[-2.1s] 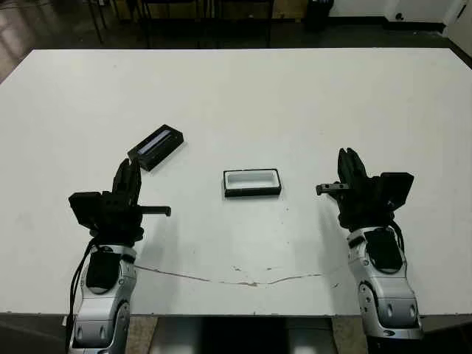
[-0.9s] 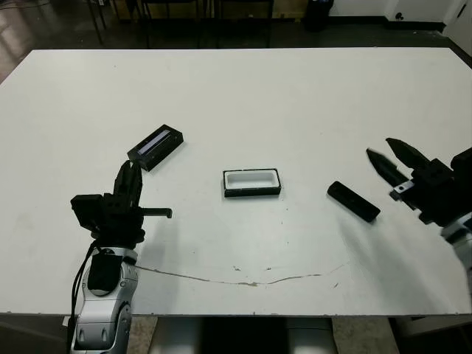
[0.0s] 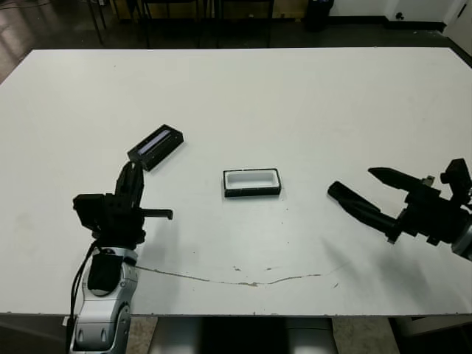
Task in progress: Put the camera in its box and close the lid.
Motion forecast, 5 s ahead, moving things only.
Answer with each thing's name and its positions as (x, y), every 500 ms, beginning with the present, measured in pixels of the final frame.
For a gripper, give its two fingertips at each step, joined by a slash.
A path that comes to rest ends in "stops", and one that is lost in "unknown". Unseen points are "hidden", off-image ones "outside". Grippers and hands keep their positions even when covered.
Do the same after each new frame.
slim black camera: (354, 201) (354, 201) (354, 201) (354, 201) (354, 201) (355, 200) (336, 170) (317, 140) (300, 120) (286, 141) (272, 163)
right gripper: (339, 200)/(368, 170) (340, 204)/(372, 174) (339, 209)/(371, 180) (338, 215)/(369, 190) (339, 214)/(368, 192) (344, 204)/(358, 192) (327, 175)/(338, 161) (309, 147)/(318, 130) (292, 128)/(299, 109) (279, 148)/(283, 130) (267, 167)/(268, 151)

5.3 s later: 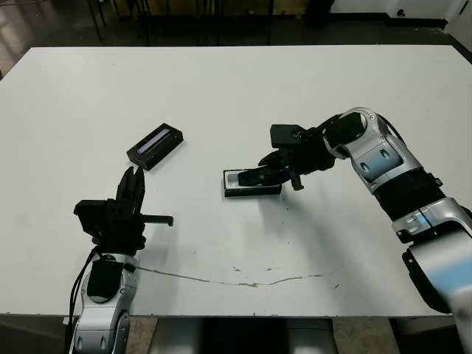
slim black camera: (263, 176) (255, 177) (251, 178) stops
left gripper: (132, 167)/(141, 166) (132, 169)/(141, 168) (131, 172)/(140, 172) (131, 174)/(139, 173) (131, 174)/(140, 173) (131, 175)/(140, 173) (132, 175)/(140, 174) (131, 173)/(139, 172) (127, 170)/(136, 168) (110, 145)/(120, 145) (110, 133)/(122, 135)
right gripper: (260, 179)/(258, 164) (252, 181)/(251, 165) (248, 183)/(247, 166) (248, 184)/(247, 164) (251, 180)/(249, 148) (261, 167)/(265, 122) (281, 134)/(308, 99) (316, 141)/(332, 124) (343, 147)/(351, 145) stops

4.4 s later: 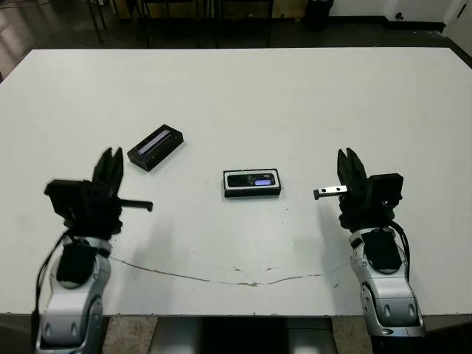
black box lid with stripe: (156, 147) (156, 147) (156, 147) (156, 147) (156, 147) (156, 147) (155, 146) (154, 145) (152, 143) (180, 123) (221, 144)
left gripper: (111, 148)/(120, 147) (108, 137)/(118, 137) (114, 114)/(136, 124) (118, 108)/(157, 133) (122, 129)/(162, 153) (128, 140)/(167, 159) (133, 146)/(171, 160) (133, 145)/(165, 157) (133, 144)/(159, 155) (157, 122)/(183, 139) (200, 133)/(216, 156)
right gripper: (340, 149)/(347, 148) (339, 145)/(347, 144) (344, 152)/(352, 151) (351, 155)/(359, 154) (354, 155)/(361, 154) (355, 158)/(362, 156) (355, 160)/(363, 158) (355, 159)/(363, 157) stops

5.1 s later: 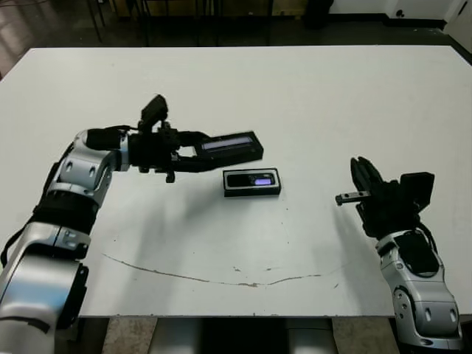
black box lid with stripe: (229, 150) (237, 165) (239, 167) (240, 175) (242, 177) (245, 178) (252, 179) (259, 179) (260, 181) (259, 182) (254, 182)
left gripper: (209, 136)/(223, 161) (219, 150)/(226, 176) (220, 153)/(227, 179) (221, 161)/(227, 190) (221, 166)/(230, 196) (225, 168)/(236, 197) (231, 168)/(241, 198) (237, 167)/(247, 198) (239, 167)/(247, 198) (239, 168)/(247, 198) (248, 160)/(252, 205)

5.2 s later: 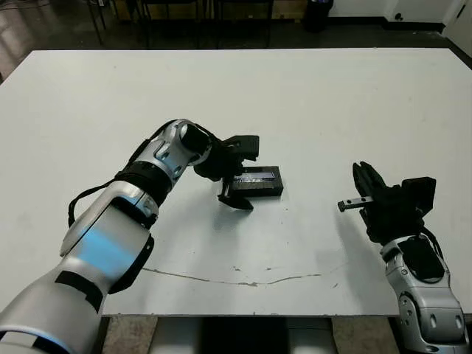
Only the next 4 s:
left gripper: (252, 157)/(254, 208) (205, 152)/(206, 198) (173, 98)/(198, 142) (203, 115)/(224, 126) (236, 144)/(244, 147) (244, 164)/(252, 167) (237, 164)/(245, 167) (168, 139)/(177, 140) (126, 125)/(136, 125)
right gripper: (354, 163)/(361, 161) (351, 164)/(358, 162) (349, 163)/(355, 161) (347, 163)/(354, 161) (347, 162)/(355, 161) (346, 163)/(354, 161) (345, 162)/(353, 161) (342, 153)/(350, 152) (341, 148)/(348, 147)

